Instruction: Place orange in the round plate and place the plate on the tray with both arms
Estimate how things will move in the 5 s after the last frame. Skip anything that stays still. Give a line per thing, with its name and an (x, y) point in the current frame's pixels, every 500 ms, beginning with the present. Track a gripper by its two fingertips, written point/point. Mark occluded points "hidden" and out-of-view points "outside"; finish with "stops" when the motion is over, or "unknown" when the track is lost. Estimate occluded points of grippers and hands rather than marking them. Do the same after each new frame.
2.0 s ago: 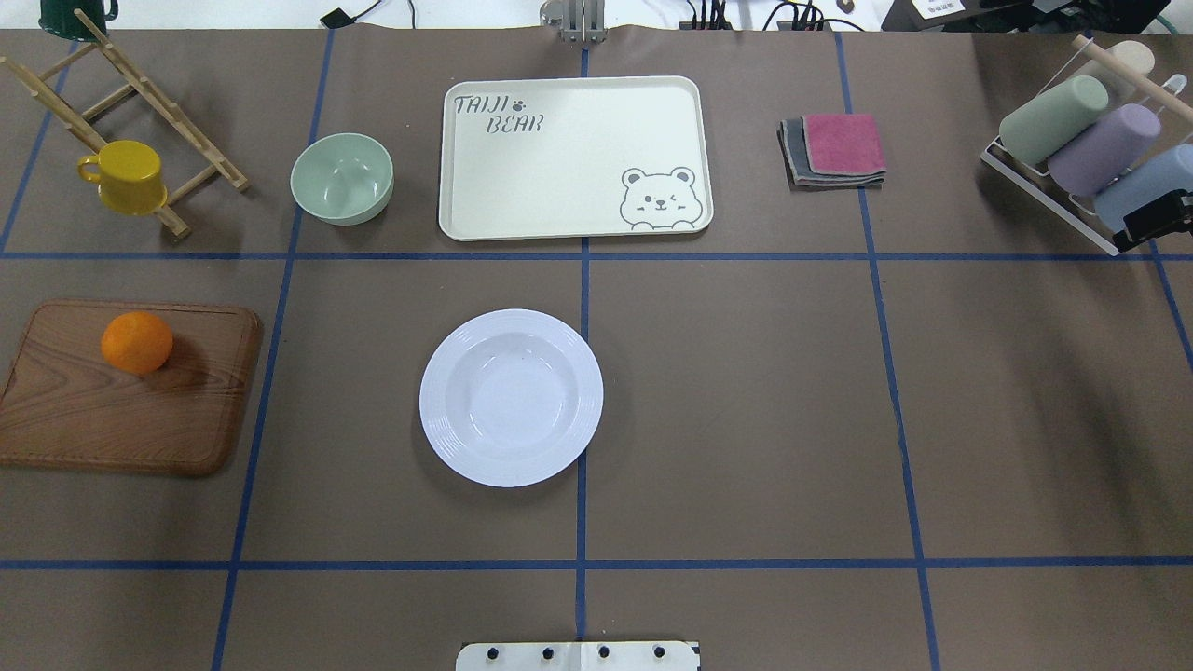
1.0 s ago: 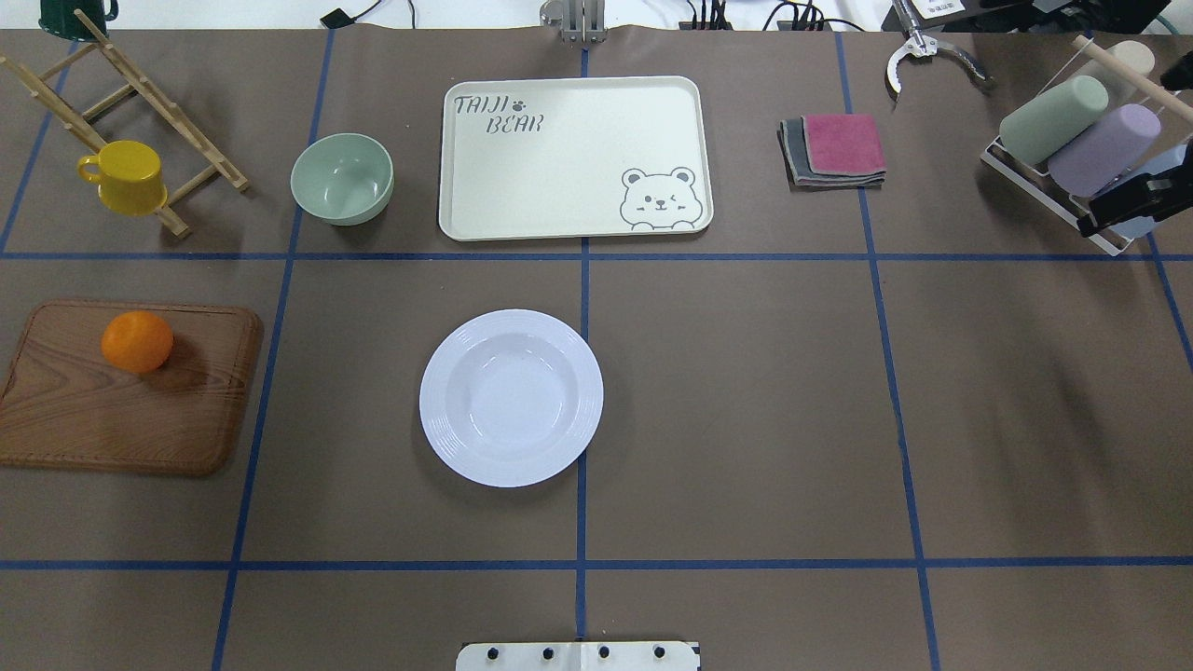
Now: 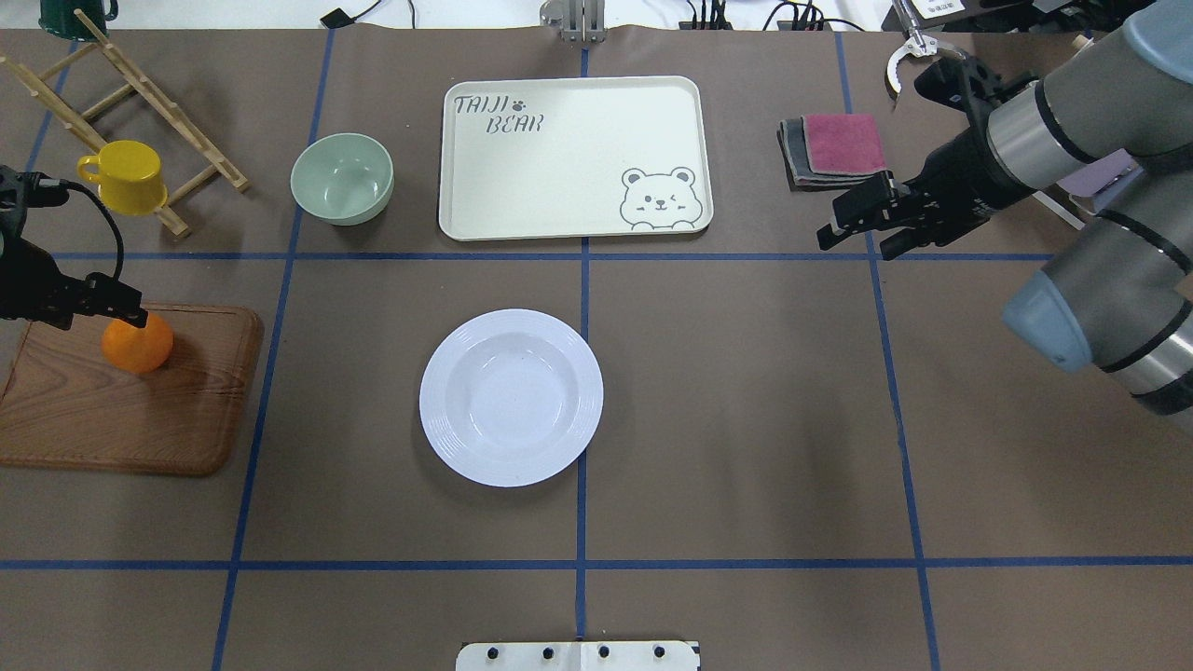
orange: (138, 341) (138, 341) (138, 341) (171, 338) (253, 329) (368, 339) (457, 376) (515, 406) (520, 401) stops
robot's left gripper: (65, 320)/(136, 319) (88, 318)/(157, 315) (105, 328)/(172, 323) (127, 334)/(184, 328) (167, 317)/(221, 309) (352, 341)/(411, 326) (455, 390)/(514, 376) (446, 375)/(522, 359) (385, 361)/(464, 349) (371, 363)/(451, 353) (370, 363)/(451, 353)
robot's right gripper: (799, 242)/(855, 255) (757, 241)/(809, 261) (734, 251)/(787, 271) (688, 269)/(744, 286) (665, 280)/(721, 298) (603, 311)/(658, 332) (586, 331)/(635, 354) (595, 353)/(640, 372) (586, 378)/(626, 393) (574, 391)/(614, 406) (558, 387)/(596, 400)

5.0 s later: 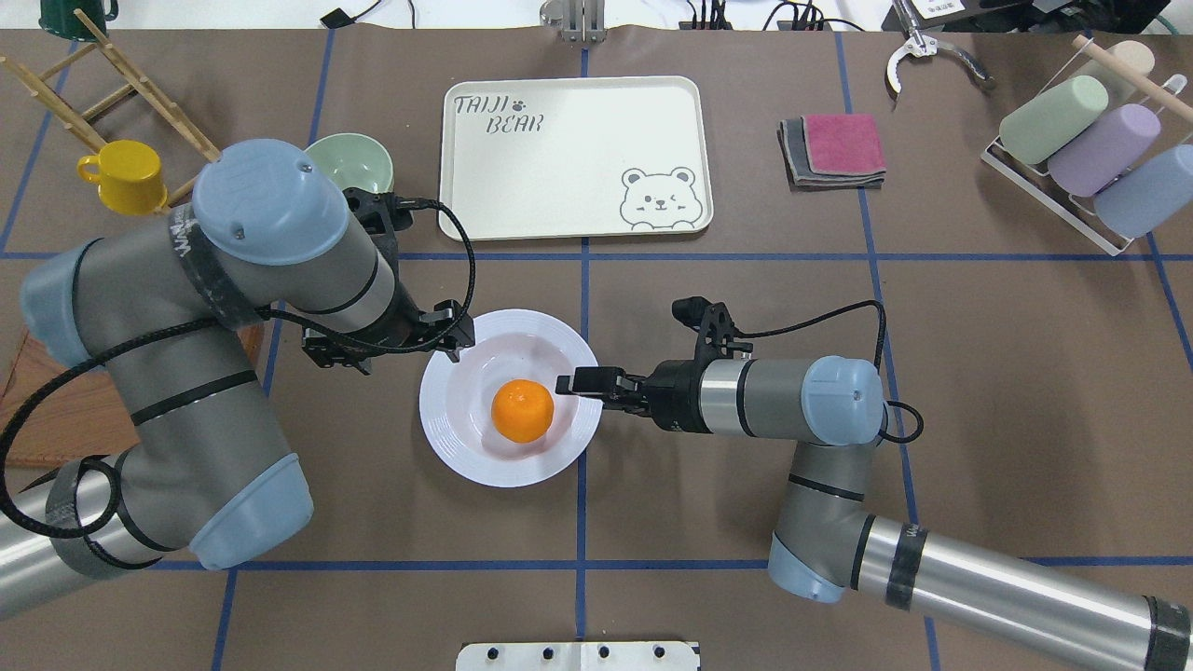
orange: (522, 410) (503, 410) (484, 398) (466, 384) (448, 370) (469, 273) (542, 188) (566, 160) (575, 154) stops
white round plate: (511, 397) (501, 395) (494, 384) (488, 371) (481, 358) (502, 266) (572, 187) (592, 162) (601, 154) (595, 153) (600, 162)
robot's left gripper: (370, 363)/(451, 353) (370, 363)/(450, 353) (367, 359)/(447, 349) (360, 348)/(441, 340) (335, 332)/(419, 326) (232, 284)/(321, 290) (155, 240)/(244, 255) (149, 236)/(238, 252) stops
robot's right gripper: (556, 386)/(594, 399) (549, 379)/(585, 392) (541, 374)/(561, 382) (545, 375)/(548, 376) (543, 346)/(545, 347) (571, 257)/(572, 258) (629, 196)/(630, 198) (639, 176)/(640, 177) (642, 170)/(643, 172) (633, 169)/(635, 172) (624, 164)/(656, 200)

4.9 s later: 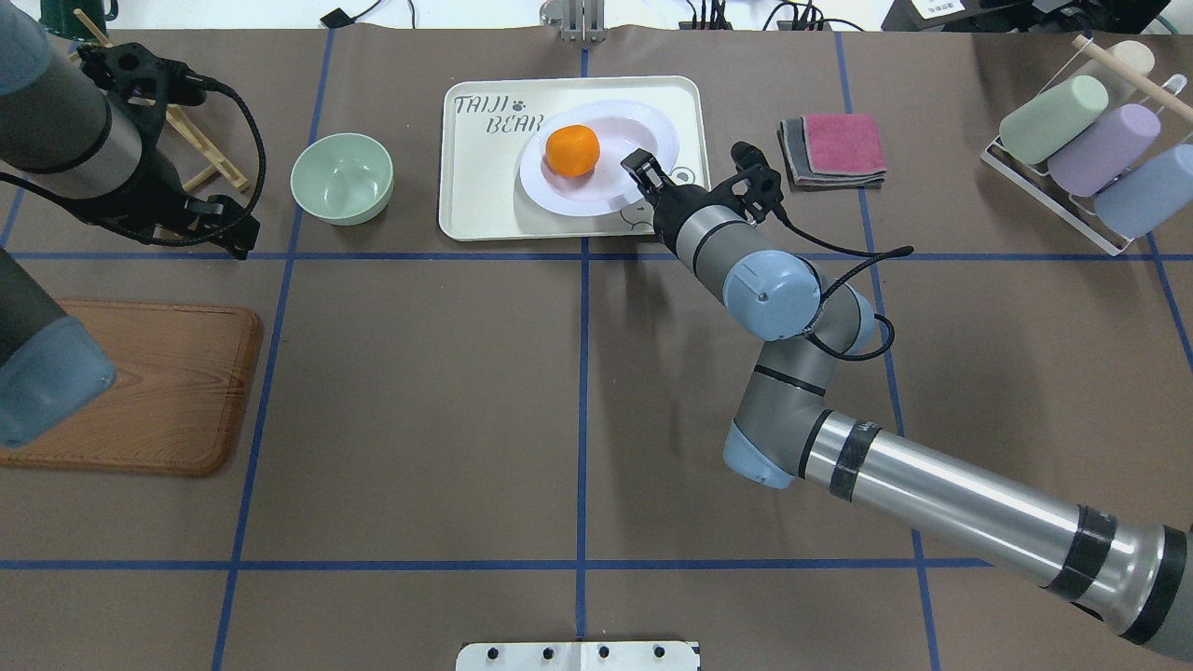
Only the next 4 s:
robot's left gripper: (146, 234)/(236, 249) (144, 233)/(234, 247) (118, 249)/(209, 265) outside/(80, 295) outside outside outside outside outside
robot's right gripper: (624, 161)/(651, 195) (628, 174)/(677, 211) (703, 156)/(760, 189) (825, 184)/(896, 195) (1007, 215)/(1082, 206) (1127, 249)/outside (1188, 263)/outside outside outside

